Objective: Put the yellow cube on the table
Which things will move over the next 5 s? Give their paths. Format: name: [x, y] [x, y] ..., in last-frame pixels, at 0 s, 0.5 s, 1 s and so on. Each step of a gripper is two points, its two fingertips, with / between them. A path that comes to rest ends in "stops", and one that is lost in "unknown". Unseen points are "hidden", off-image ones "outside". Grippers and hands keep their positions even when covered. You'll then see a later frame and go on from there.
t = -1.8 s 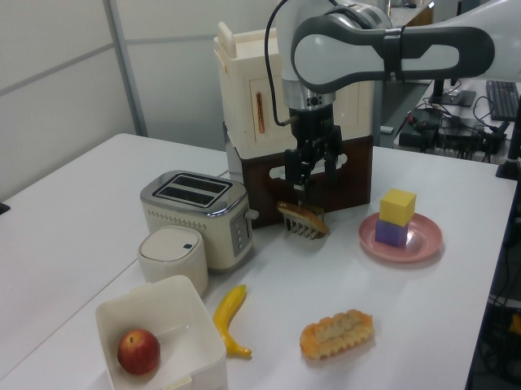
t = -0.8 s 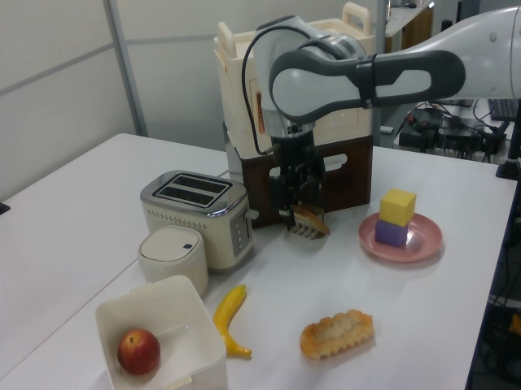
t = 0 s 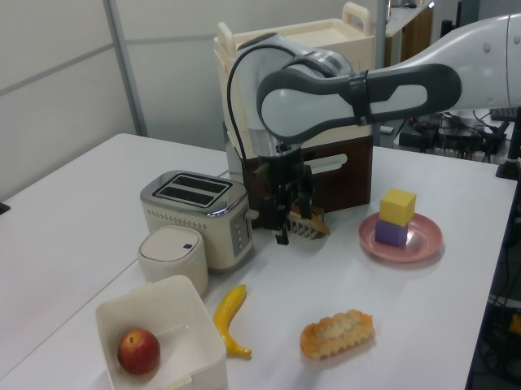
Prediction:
gripper: [306, 218]/[284, 242] [347, 171]/[323, 192] [389, 160]/[370, 179] [402, 182]/[388, 204] [401, 185]/[387, 206] [400, 184]/[385, 205] [400, 185]/[385, 206] [405, 184]/[389, 203] [411, 179]/[395, 196] [398, 186]/[384, 204] [394, 190]/[381, 208]

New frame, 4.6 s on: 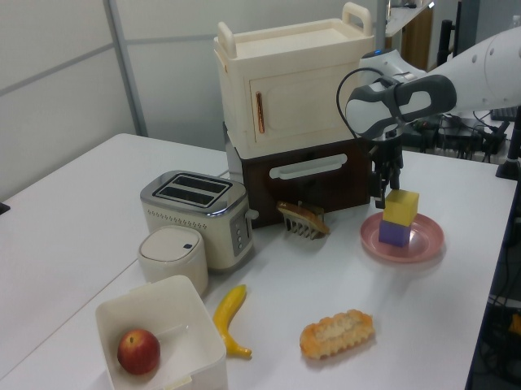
yellow cube: [401, 207] [401, 207] [403, 207] [402, 207] [402, 208] [402, 207] [402, 207] [397, 208] [374, 215] [335, 247] [306, 277]
gripper: [394, 190]/[381, 208] [395, 190]/[382, 208] [398, 188]/[386, 206] [397, 189]/[386, 207] [397, 189]/[386, 207] [400, 182]/[389, 200] [404, 183]/[394, 200] [402, 193]/[393, 209] [398, 192]/[393, 202] [330, 236]/[321, 248] [309, 256]/[292, 279]

